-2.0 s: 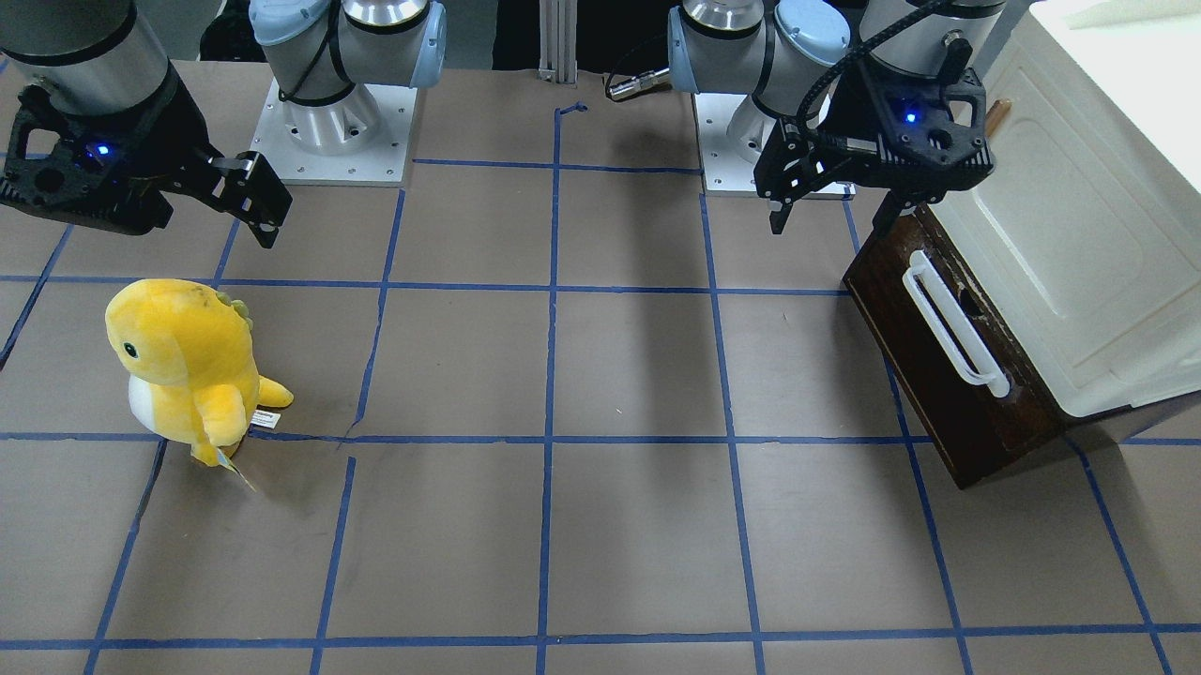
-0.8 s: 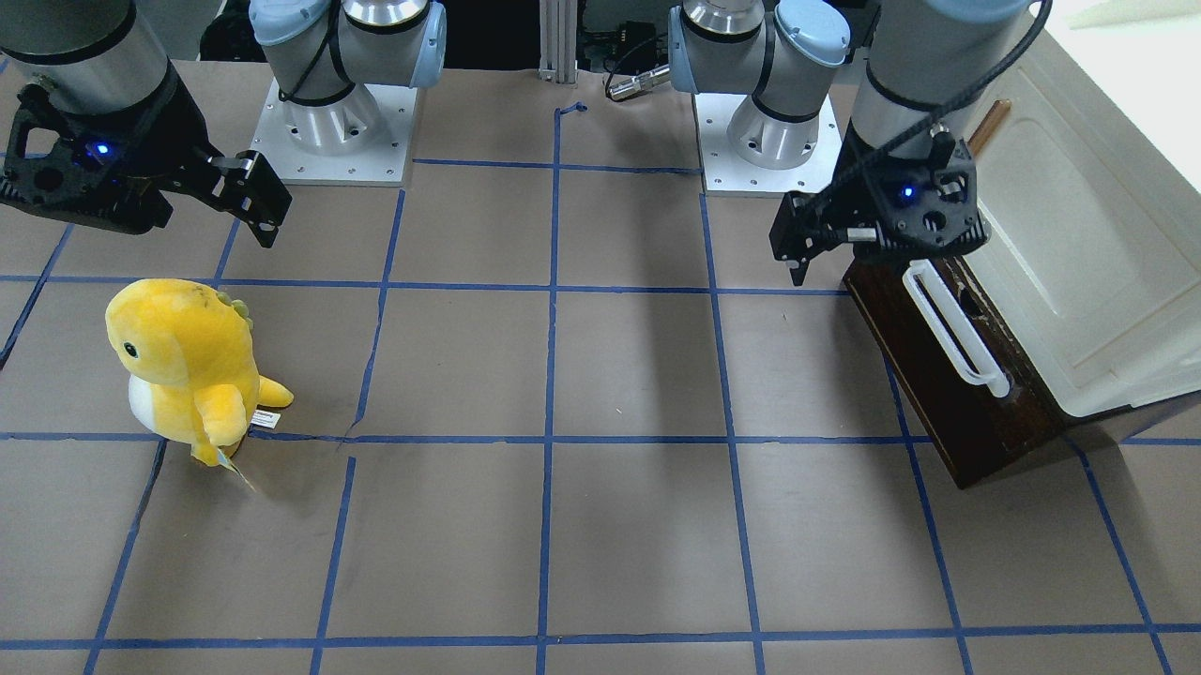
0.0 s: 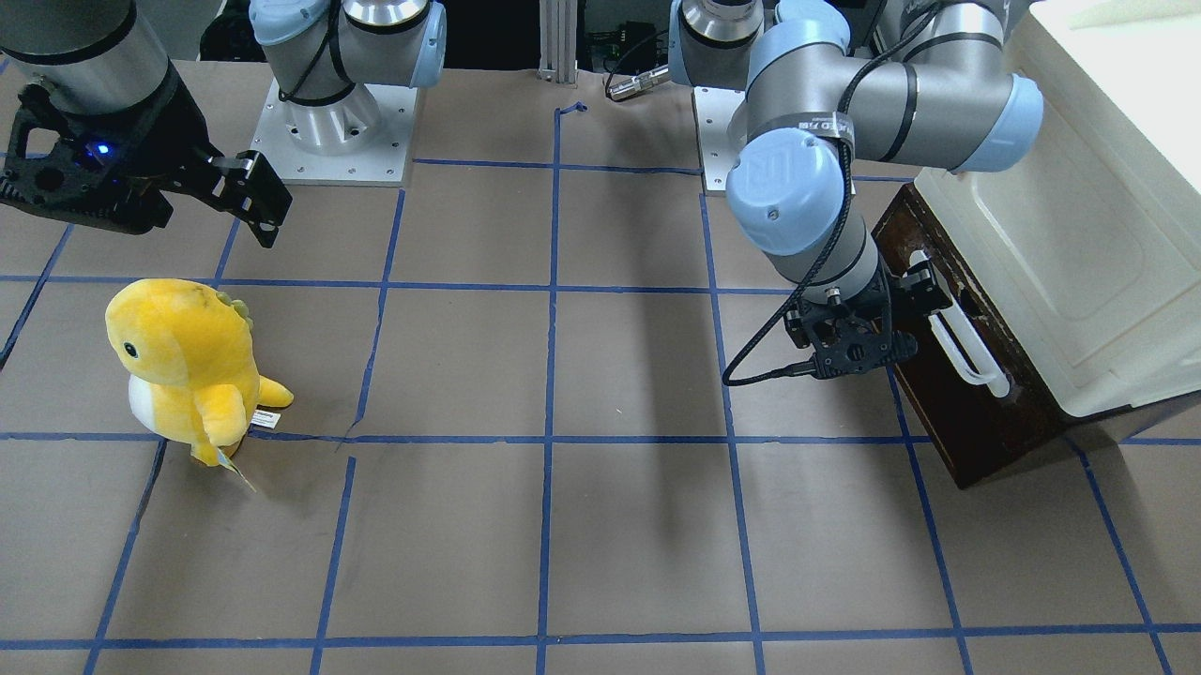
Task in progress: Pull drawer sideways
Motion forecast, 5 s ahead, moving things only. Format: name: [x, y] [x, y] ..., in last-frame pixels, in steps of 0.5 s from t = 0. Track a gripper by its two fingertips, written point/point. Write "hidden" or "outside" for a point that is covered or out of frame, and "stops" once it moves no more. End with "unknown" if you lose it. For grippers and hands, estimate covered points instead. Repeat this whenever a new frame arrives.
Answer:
robot's left gripper: [922, 320]/[841, 344] [948, 313]/[875, 335] [956, 314]/[894, 339] [965, 329]/[913, 348] [968, 330]/[919, 348] [973, 328]/[929, 343] [974, 328]/[934, 341] [969, 330]/[941, 340] stops

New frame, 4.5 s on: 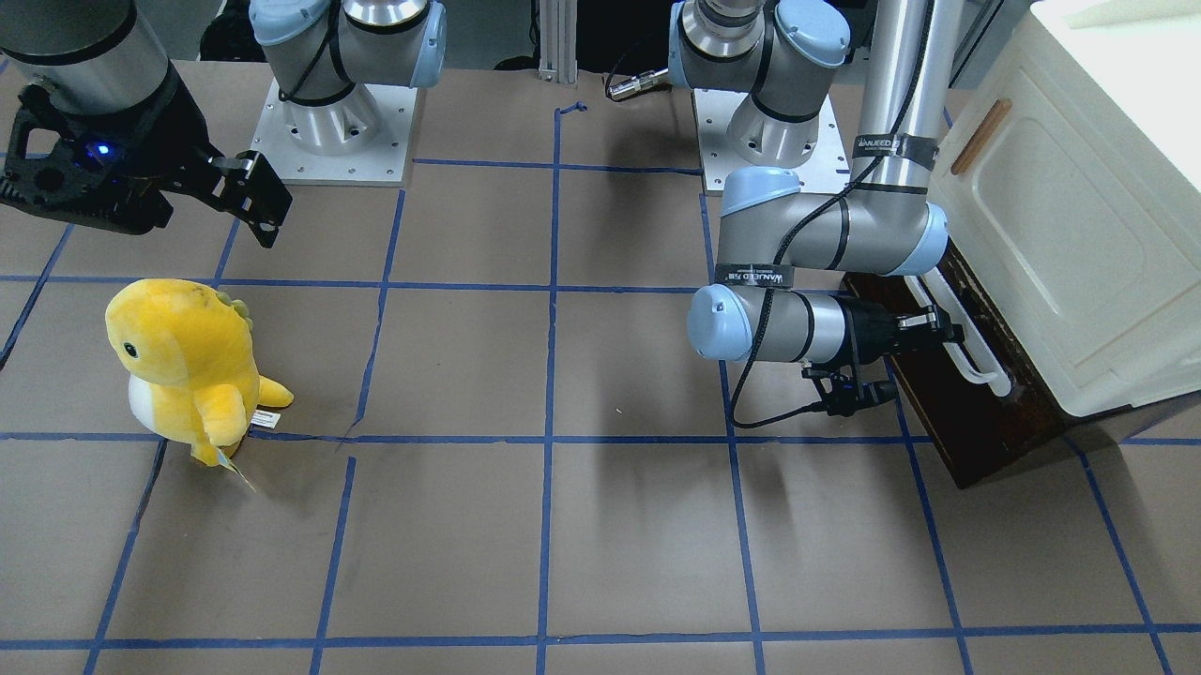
robot's left gripper: [962, 333]/[948, 338] [961, 335]/[946, 340] [958, 338]/[944, 343] [957, 339]/[943, 343] [949, 342]/[935, 347] [947, 345]/[933, 349] [946, 345]/[931, 350] stops

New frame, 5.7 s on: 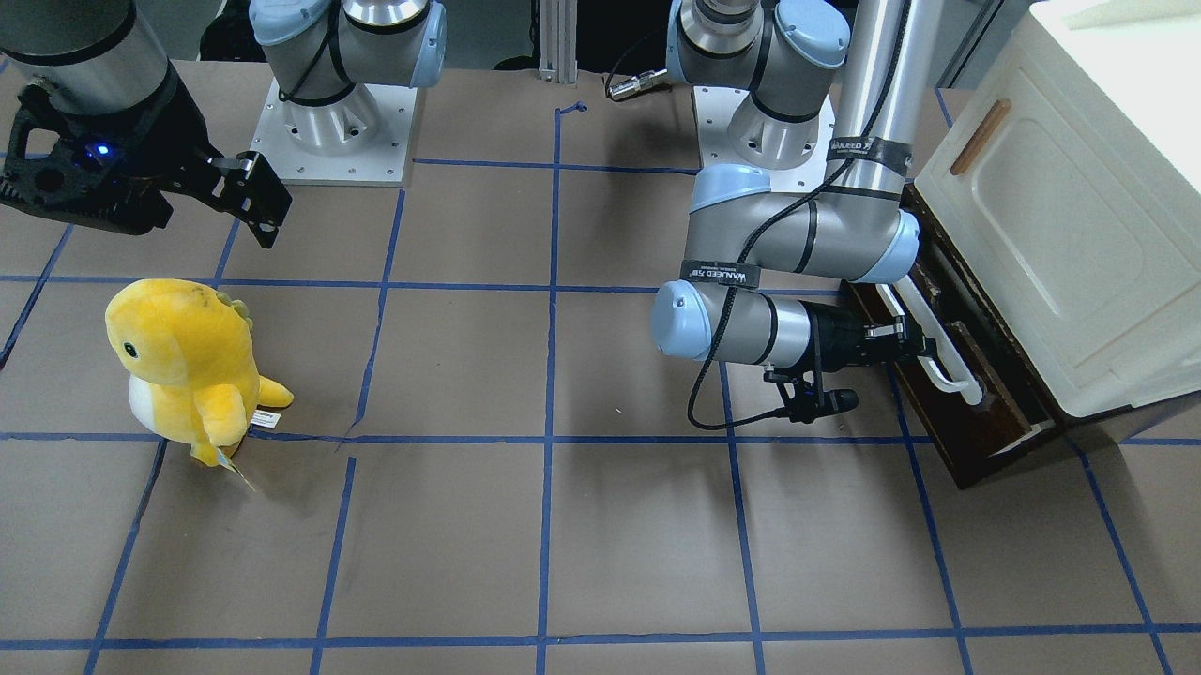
robot's left gripper: [937, 347]/[919, 353] [935, 348]/[917, 354] [934, 351]/[918, 355] [934, 352]/[919, 356] [934, 353]/[919, 358] [926, 356]/[912, 360] [925, 361]/[913, 364] [921, 362]/[913, 365] [927, 366]/[901, 376] [919, 352]/[863, 375] [914, 341]/[863, 364]

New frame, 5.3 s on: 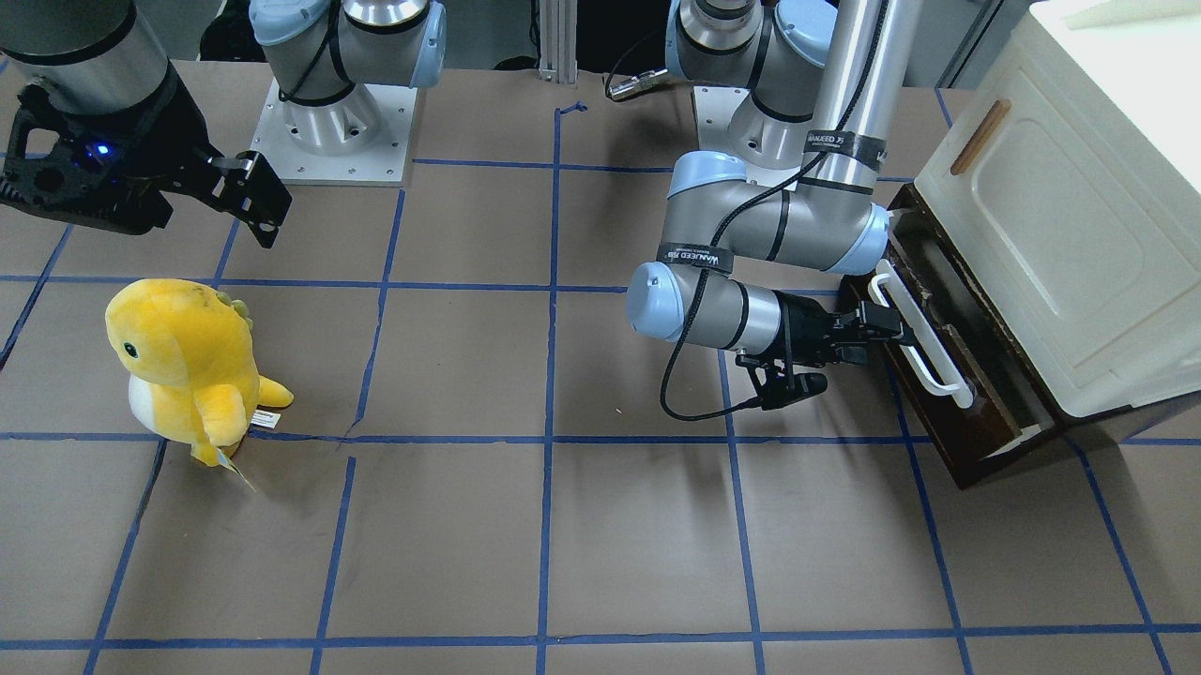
robot's left gripper: [914, 337]/[868, 357] [912, 338]/[882, 351] [911, 340]/[891, 348] [917, 336]/[897, 344] [924, 327]/[903, 336] [923, 330]/[903, 339] [921, 333]/[902, 341] [919, 335]/[906, 340] [917, 337]/[904, 342] stops

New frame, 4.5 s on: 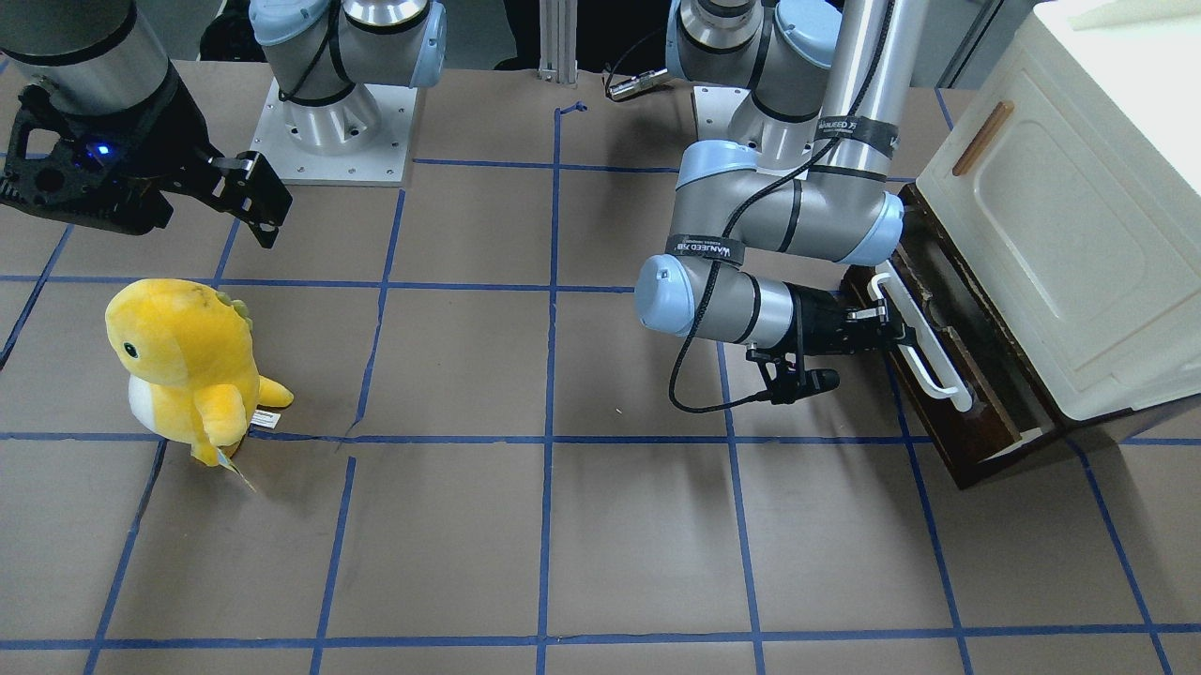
robot's left gripper: [915, 337]/[902, 342] [911, 343]/[898, 348] [901, 348]/[894, 350] [898, 352]/[891, 355] [907, 346]/[871, 365] [917, 338]/[863, 369] [922, 333]/[874, 367] [918, 336]/[877, 365] [913, 340]/[887, 358] [908, 344]/[895, 353] [906, 346]/[896, 353]

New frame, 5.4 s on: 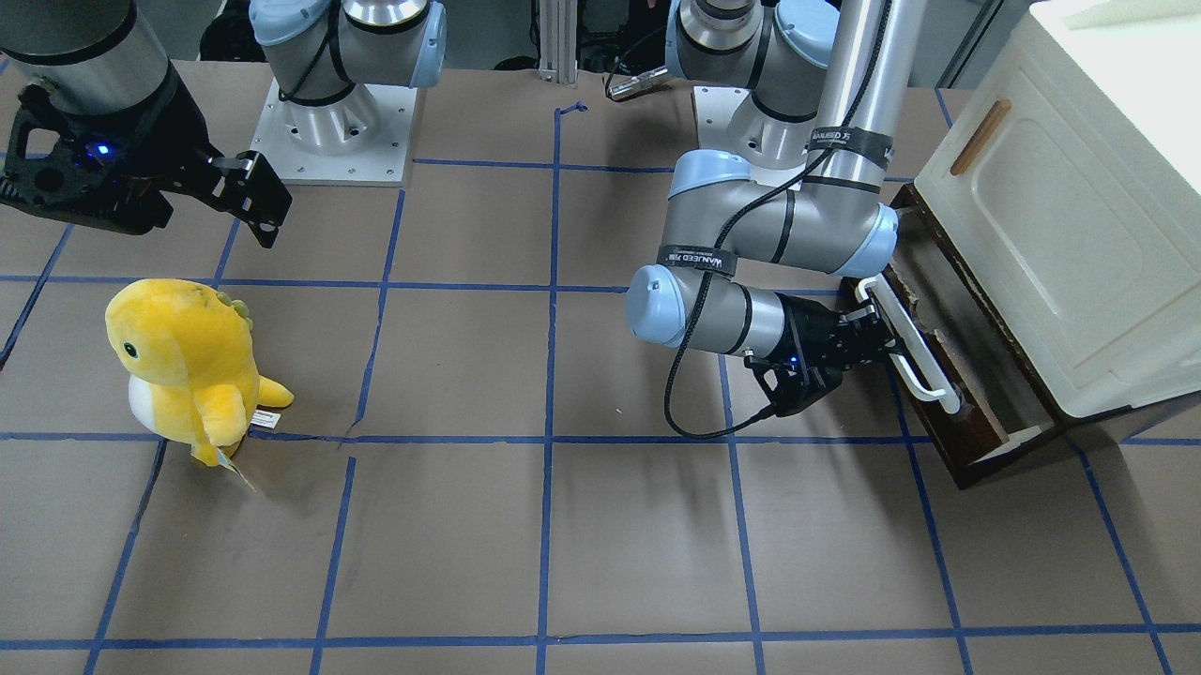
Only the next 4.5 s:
dark brown drawer with white handle: [978, 330] [970, 333] [962, 334] [956, 336] [952, 336] [949, 337] stops
robot's left gripper: [905, 347]/[895, 354] [897, 350]/[887, 357] [891, 353]/[881, 360] [881, 355]/[871, 362] [877, 357]/[868, 364] [875, 357]/[865, 364] [870, 356]/[859, 363] [875, 352]/[852, 367] [869, 353]/[841, 371] [829, 350]/[791, 369]

